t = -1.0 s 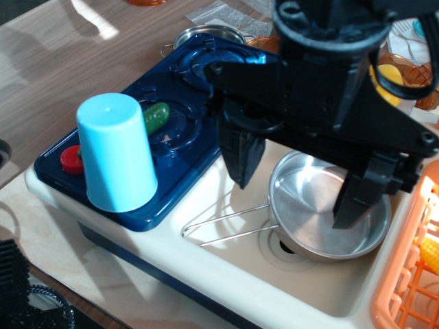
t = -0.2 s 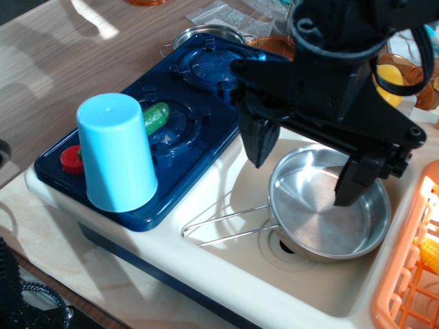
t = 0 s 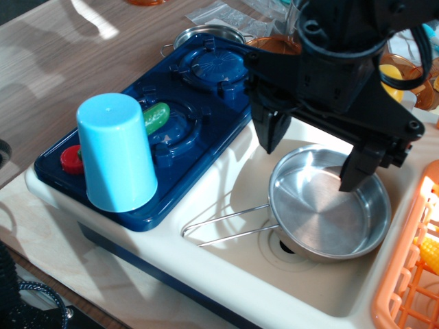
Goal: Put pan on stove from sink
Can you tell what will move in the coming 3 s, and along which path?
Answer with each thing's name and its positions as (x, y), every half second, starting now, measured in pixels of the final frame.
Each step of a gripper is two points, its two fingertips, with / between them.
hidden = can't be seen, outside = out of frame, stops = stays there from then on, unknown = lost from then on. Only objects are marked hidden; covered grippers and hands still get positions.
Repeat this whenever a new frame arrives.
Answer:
silver pan with wire handle: (325, 205) (325, 205) (325, 205) (326, 204) (335, 176) (328, 158) (320, 139)
black robot gripper: (269, 154)/(343, 191) (259, 160)/(318, 198) (259, 166)/(309, 202) (273, 173)/(300, 191) (273, 154)/(286, 162) (262, 138)/(275, 145) (252, 123)/(264, 128)

